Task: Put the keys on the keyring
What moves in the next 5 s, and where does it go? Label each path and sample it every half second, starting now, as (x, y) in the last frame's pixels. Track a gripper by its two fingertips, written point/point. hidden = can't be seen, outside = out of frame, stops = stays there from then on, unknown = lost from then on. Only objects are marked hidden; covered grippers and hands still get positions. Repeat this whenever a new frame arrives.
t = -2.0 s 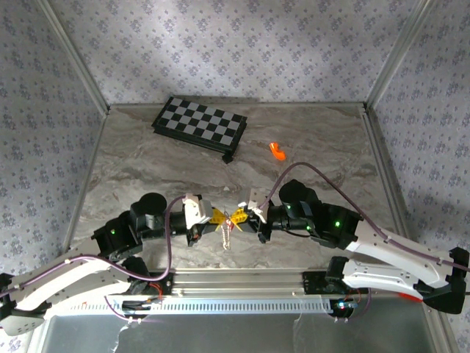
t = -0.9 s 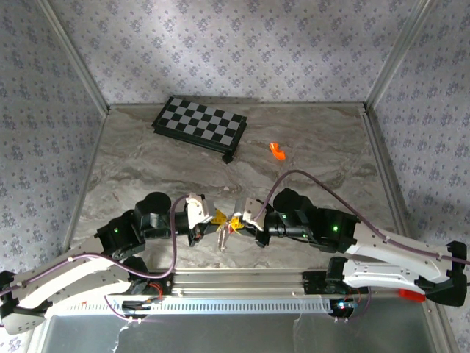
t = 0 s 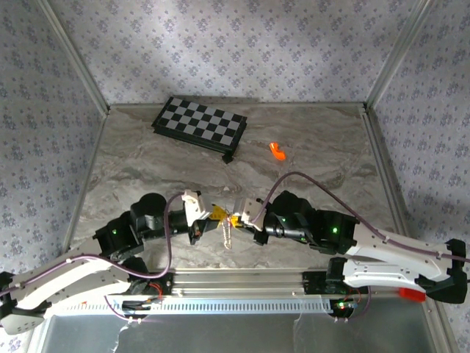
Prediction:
silver keyring with coiled rings: (227, 231) (227, 227) (229, 224) (225, 224) (226, 224) (225, 227) (225, 229) (225, 229) (228, 229) (236, 227) (238, 228)
key with red tag: (229, 220) (231, 215) (228, 213) (228, 214) (227, 213) (227, 214) (227, 214) (228, 216) (228, 217) (239, 218) (241, 217)
robot's left gripper: (225, 213)/(225, 213) (226, 207)/(226, 207) (223, 205)/(223, 205) (222, 207)/(222, 207) (222, 208)/(222, 208) (223, 210)/(223, 210) (223, 211)/(223, 211) (224, 212)/(224, 212) (224, 212)/(225, 213) (221, 201)/(225, 208) (223, 202)/(226, 208)
robot's right gripper: (232, 220)/(232, 220) (235, 223)/(237, 214) (238, 223)/(243, 208) (232, 221)/(239, 202) (230, 217)/(234, 203) (227, 216)/(230, 205) (227, 213)/(229, 209) (226, 215)/(227, 212) (228, 215)/(228, 215) (237, 211)/(237, 211) (240, 212)/(240, 211)

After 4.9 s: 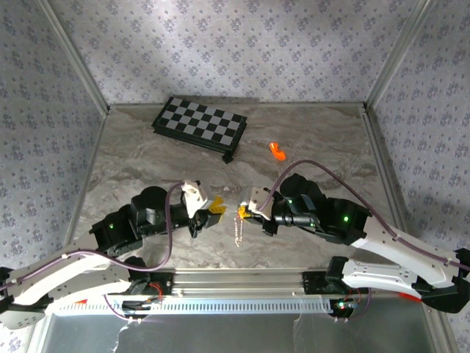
robot's left gripper: (222, 201)/(225, 207) (230, 209)/(232, 215) (233, 207)/(235, 213) (234, 208)/(236, 212) (235, 212)/(235, 212) (232, 213)/(232, 213) (234, 215)/(234, 215) (234, 215)/(234, 215) (229, 207)/(230, 213) (233, 205)/(236, 214) (234, 209)/(235, 209)

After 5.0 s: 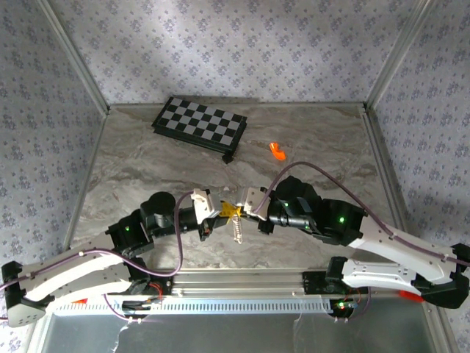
silver keyring with coiled rings: (237, 226) (234, 227) (235, 228) (237, 230) (232, 231) (232, 230) (232, 228) (234, 230) (235, 233) stops
key with red tag: (239, 215) (238, 215) (239, 214) (239, 217) (236, 218) (235, 219) (236, 220) (238, 222) stops
robot's left gripper: (234, 209)/(235, 209) (232, 210)/(232, 210) (235, 210)/(235, 210) (232, 211)/(232, 211) (230, 214)/(230, 214) (229, 216)/(229, 216) (229, 213)/(230, 217) (228, 211)/(230, 219) (233, 214)/(235, 221) (237, 218)/(237, 218) (235, 219)/(236, 219)
robot's right gripper: (238, 209)/(238, 208) (238, 219)/(241, 209) (238, 217)/(240, 209) (240, 219)/(243, 204) (234, 222)/(236, 211) (234, 221)/(234, 217) (236, 218)/(236, 218) (240, 214)/(240, 214) (240, 218)/(241, 218) stops

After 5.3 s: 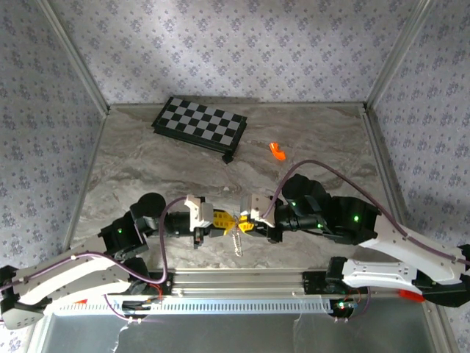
robot's left gripper: (235, 221)/(235, 221) (234, 221)/(234, 221) (234, 224)/(234, 225) (236, 220)/(236, 220) (236, 219)/(236, 219) (236, 218)/(236, 219) (232, 211)/(234, 223) (237, 215)/(239, 225) (240, 219)/(240, 221) stops
robot's right gripper: (240, 225)/(240, 220) (242, 224)/(242, 223) (239, 227)/(239, 227) (249, 228)/(251, 212) (239, 224)/(240, 215) (239, 221)/(239, 220) (245, 219)/(245, 218) stops

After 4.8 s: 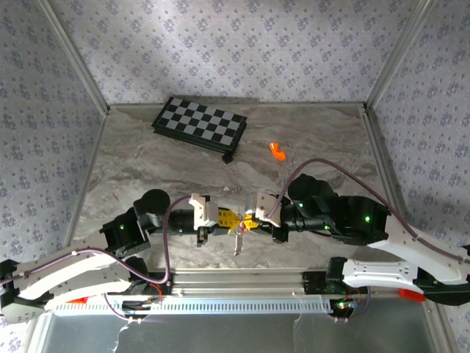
robot's left gripper: (239, 220)/(239, 220) (238, 221)/(238, 221) (239, 222)/(239, 223) (239, 224)/(239, 224) (238, 224)/(238, 224) (238, 223)/(238, 223) (239, 222)/(239, 223) (239, 222)/(239, 222) (239, 222)/(239, 223) (232, 212)/(233, 222) (235, 214)/(237, 222)
robot's right gripper: (246, 222)/(246, 219) (245, 223)/(245, 222) (247, 226)/(248, 223) (247, 226)/(247, 225) (249, 232)/(251, 220) (247, 233)/(248, 217) (240, 231)/(240, 223) (241, 232)/(241, 221) (241, 226)/(241, 226) (244, 218)/(244, 217) (244, 221)/(244, 221)

